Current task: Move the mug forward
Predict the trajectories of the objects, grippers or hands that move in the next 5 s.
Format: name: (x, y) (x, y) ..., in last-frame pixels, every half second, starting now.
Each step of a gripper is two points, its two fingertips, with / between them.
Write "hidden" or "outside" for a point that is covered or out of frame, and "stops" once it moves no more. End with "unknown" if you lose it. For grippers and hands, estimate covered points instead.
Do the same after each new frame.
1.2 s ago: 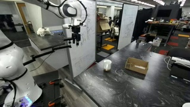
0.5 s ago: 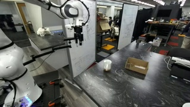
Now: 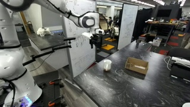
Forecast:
white mug: (107, 65) (107, 65) (107, 65) (108, 65) (109, 65) (110, 65) (111, 68) (111, 71) (106, 74) (101, 77) (99, 78)
gripper: (99, 52)/(94, 49) (107, 58)/(103, 55) (106, 59)/(102, 56) (107, 62)/(102, 59) (107, 63)/(104, 62) (108, 63)/(107, 62) (113, 63)/(112, 63) (109, 67)/(108, 67) (103, 71)/(103, 70) (99, 73)/(99, 73) (97, 75)/(97, 74)

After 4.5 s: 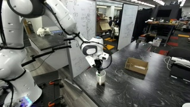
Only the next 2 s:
gripper: (99, 73)/(99, 72) (97, 75)/(97, 74) (97, 75)/(96, 73) (97, 70)/(94, 66) (93, 62)/(90, 58)

